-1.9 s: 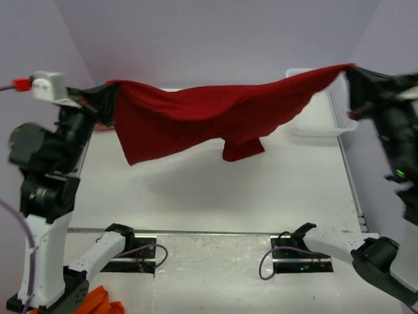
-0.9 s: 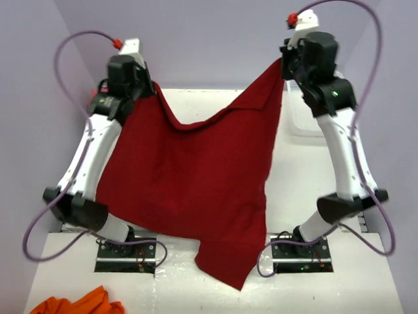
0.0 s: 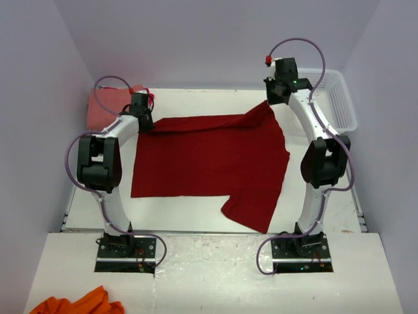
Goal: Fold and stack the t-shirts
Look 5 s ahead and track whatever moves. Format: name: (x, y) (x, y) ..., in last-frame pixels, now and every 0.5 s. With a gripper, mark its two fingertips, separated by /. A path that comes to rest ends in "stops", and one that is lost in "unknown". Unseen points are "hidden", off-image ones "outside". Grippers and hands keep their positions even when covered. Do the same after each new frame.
dark red t-shirt: (215, 161) (215, 162) (212, 162) (214, 162) (214, 163) (215, 161) (222, 152) (223, 160) (224, 167) stops
robot's left gripper: (147, 128)/(147, 128) (147, 129)/(147, 129) (146, 111)/(146, 111) (147, 112)/(147, 112) (147, 130)/(147, 130) (151, 117)/(151, 117) (127, 101)/(127, 101) (124, 83)/(124, 83) (170, 133)/(170, 133) (163, 127)/(163, 127) (159, 125)/(159, 125)
robot's right gripper: (271, 101)/(271, 101) (272, 108)/(272, 108) (273, 118)/(273, 118) (274, 116)/(274, 116) (274, 125)/(274, 125) (277, 120)/(277, 120) (364, 101)/(364, 101) (403, 91)/(403, 91) (276, 85)/(276, 85) (283, 82)/(283, 82) (283, 86)/(283, 86)

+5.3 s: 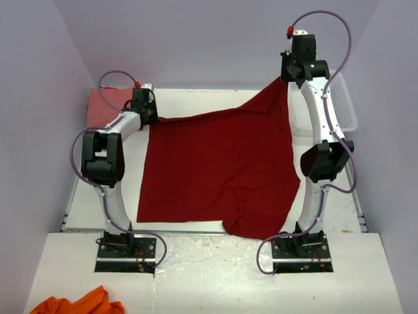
dark red t-shirt: (224, 167) (221, 166) (217, 171) (217, 175) (217, 177) stops
robot's left gripper: (156, 120)/(156, 120) (150, 116)/(150, 116) (151, 119)/(151, 119) (150, 127)/(150, 127) (147, 136)/(147, 136) (148, 143)/(148, 143) (149, 148)/(149, 148) (147, 149)/(147, 149) (148, 151)/(148, 151) stops
robot's right gripper: (285, 76)/(285, 76) (280, 80)/(280, 80) (272, 111)/(272, 111) (278, 117)/(278, 117) (279, 134)/(279, 134) (282, 141)/(282, 141) (282, 153)/(282, 153) (283, 153)/(283, 153) (267, 145)/(267, 145) (264, 129)/(264, 129) (265, 134)/(265, 134)

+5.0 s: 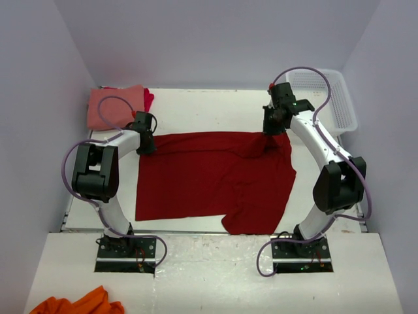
dark red t-shirt: (217, 179) (217, 178) (218, 175) (217, 178) (216, 179) (216, 179) (216, 179) (216, 179) (216, 178) (214, 174) (208, 152)
robot's left gripper: (148, 153)/(148, 153) (148, 152)/(148, 152) (149, 147)/(149, 147) (149, 152)/(149, 152) (149, 151)/(149, 151) (150, 151)/(150, 151) (150, 151)/(150, 151) (150, 151)/(150, 151) (150, 150)/(150, 150) (149, 117)/(149, 117) (102, 88)/(102, 88)
robot's right gripper: (265, 134)/(265, 134) (268, 127)/(268, 127) (259, 109)/(259, 109) (269, 138)/(269, 138) (262, 156)/(263, 157) (260, 157)/(277, 158) (256, 174)/(269, 176) (252, 177)/(262, 178) (256, 174)/(256, 174) (264, 117)/(264, 117) (333, 111)/(333, 111)

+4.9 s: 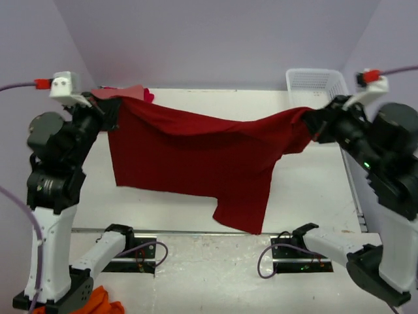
dark red t-shirt: (204, 157) (219, 138) (210, 95) (218, 88) (221, 133) (237, 132) (225, 139) (208, 96) (232, 51) (220, 130) (223, 189)
robot's left gripper: (119, 97)/(119, 97) (133, 42)/(133, 42) (136, 37)/(136, 37) (133, 62)/(133, 62) (148, 140)/(148, 140) (124, 89)/(124, 89) (116, 21)/(116, 21) (127, 25)/(127, 25) (126, 41)/(126, 41) (157, 166)/(157, 166) (156, 173)/(156, 173)
robot's right gripper: (303, 111)/(303, 111) (297, 41)/(297, 41) (287, 36)/(287, 36) (282, 87)/(282, 87) (280, 154)/(280, 154) (337, 99)/(337, 99) (320, 21)/(320, 21) (305, 12)/(305, 12) (311, 43)/(311, 43) (283, 159)/(283, 159) (285, 182)/(285, 182)

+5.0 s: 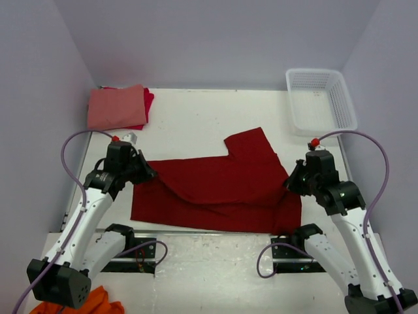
dark red t-shirt: (223, 190) (223, 160) (216, 107) (215, 102) (228, 123) (229, 89) (226, 83) (223, 116) (221, 135) (221, 138) (221, 140)
robot's left gripper: (156, 173)/(156, 173) (162, 90)/(162, 90) (156, 66)/(156, 66) (105, 63)/(105, 63) (160, 60)/(160, 60) (141, 28)/(141, 28) (141, 32)/(141, 32) (159, 154)/(159, 154) (151, 171)/(151, 171) (147, 176)/(147, 176) (148, 177)/(148, 177)
robot's right gripper: (285, 182)/(285, 182) (274, 91)/(274, 91) (269, 46)/(269, 46) (359, 88)/(359, 88) (295, 54)/(295, 54) (292, 17)/(292, 17) (301, 22)/(301, 22) (266, 145)/(266, 145) (280, 177)/(280, 177) (280, 184)/(280, 184) (277, 177)/(277, 177)

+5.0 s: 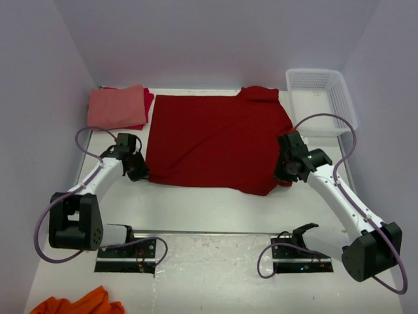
dark red t-shirt: (221, 140) (222, 144) (222, 147) (222, 148) (222, 141) (222, 138) stops
robot's left gripper: (148, 177)/(148, 177) (144, 176)/(144, 176) (142, 183)/(142, 183) (145, 184)/(145, 184) (144, 166)/(144, 166) (147, 157)/(147, 157) (150, 156)/(150, 156) (150, 153)/(151, 153) (131, 125)/(152, 118) (167, 150)/(167, 150) (171, 145)/(171, 145)
robot's right gripper: (277, 177)/(277, 177) (285, 183)/(285, 183) (289, 191)/(289, 191) (282, 182)/(282, 182) (284, 163)/(284, 163) (283, 149)/(283, 149) (282, 140)/(282, 140) (278, 140)/(278, 140) (263, 103)/(284, 107) (262, 147)/(279, 152) (255, 152)/(266, 156)

